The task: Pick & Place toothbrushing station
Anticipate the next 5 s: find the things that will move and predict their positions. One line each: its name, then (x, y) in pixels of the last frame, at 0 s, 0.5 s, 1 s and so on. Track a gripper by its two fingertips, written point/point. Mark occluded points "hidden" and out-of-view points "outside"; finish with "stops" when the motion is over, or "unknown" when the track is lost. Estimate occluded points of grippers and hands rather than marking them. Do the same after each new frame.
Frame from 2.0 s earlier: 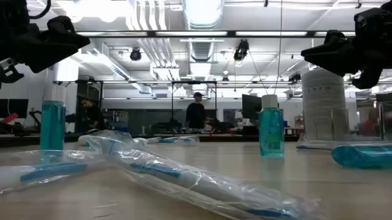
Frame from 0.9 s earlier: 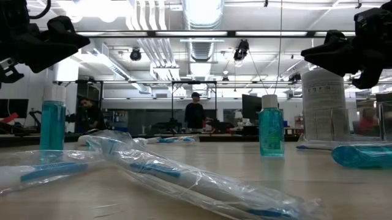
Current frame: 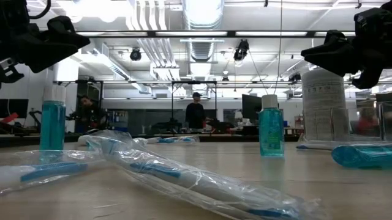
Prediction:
robot's right gripper: (304, 58)/(301, 55) (304, 58)/(301, 55) (304, 60)/(301, 53) (303, 50)/(301, 46) (312, 12)/(311, 11) (312, 12)/(312, 10) (309, 17)/(304, 27) (304, 30)/(301, 40) (291, 13)/(292, 23) outside/(278, 7) outside/(268, 2)

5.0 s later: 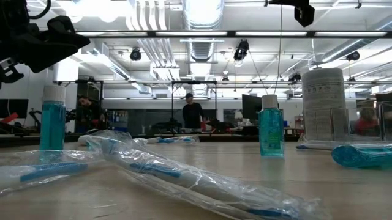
small blue mouthwash bottle: (271, 127) (271, 127) (271, 127) (271, 127) (271, 127) (271, 127) (271, 127) (270, 127) (272, 132) (276, 142) (279, 152)
robot's right gripper: outside/(268, 2) outside/(273, 2) outside/(278, 9) (274, 37)/(271, 44) (281, 63)/(277, 70) (279, 72)/(271, 82) (277, 81)/(267, 92) (278, 84)/(268, 94) (274, 87)/(264, 97) (273, 91)/(265, 101) (259, 91)/(266, 107)

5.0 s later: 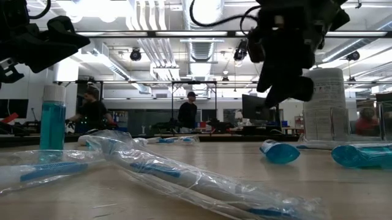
small blue mouthwash bottle: (279, 152) (279, 152) (279, 152) (280, 152) (280, 152) (283, 152) (269, 120) (256, 87) (284, 39) (317, 39) (323, 14)
robot's right gripper: (259, 91)/(266, 107) (255, 104)/(273, 119) (261, 115)/(284, 128) (254, 134)/(278, 145) (257, 143)/(281, 153) (264, 148)/(277, 153) (253, 140)/(263, 144) (245, 71)/(251, 76) (278, 23)/(282, 28) (307, 31)/(311, 36) outside/(311, 2)

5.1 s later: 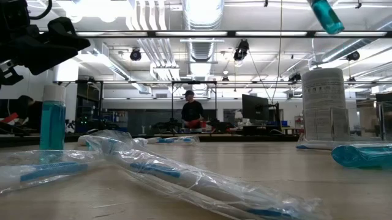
small blue mouthwash bottle: (324, 11) (332, 2) hidden (332, 2) (338, 13) (344, 44) (349, 66) (351, 83) (351, 99) (341, 100) (333, 95)
clear plastic organizer: (357, 124) (357, 124) (357, 124) (357, 124) (357, 124) (357, 124) (357, 124) (357, 124) (356, 124) (349, 124) (339, 123)
robot's right gripper: outside outside outside outside outside/(324, 2) (328, 25)/(326, 30) (331, 52)/(330, 57) (333, 72)/(333, 75) (332, 79)/(331, 82) (325, 81)/(324, 84) (319, 71)/(319, 76)

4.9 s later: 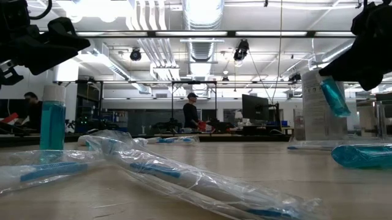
small blue mouthwash bottle: (333, 94) (330, 101) (322, 99) (307, 100) (285, 100) (265, 101) (245, 103) (249, 106) (255, 115) (257, 119) (256, 123)
clear plastic organizer: (340, 123) (333, 123) (325, 124) (311, 124) (295, 125) (281, 125) (267, 125) stops
plastic-wrapped toothbrush: (338, 146) (336, 146) (332, 147) (325, 147) (318, 148) (314, 149) (310, 150) stops
robot's right gripper: (320, 73)/(319, 77) (316, 78)/(316, 82) (307, 76)/(307, 80) (293, 77)/(294, 81) (270, 78)/(271, 81) (243, 81)/(245, 85) (233, 80)/(234, 83) (236, 84)/(238, 87) (243, 94)/(245, 96) (246, 97)/(248, 99) (246, 97)/(248, 99)

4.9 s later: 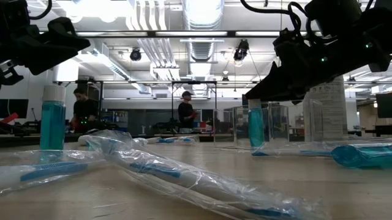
robot's right gripper: (246, 97)/(248, 99) (242, 89)/(245, 92) (243, 48)/(246, 55) (260, 10)/(259, 22) (283, 2)/(283, 17) outside/(382, 19) outside outside outside outside outside

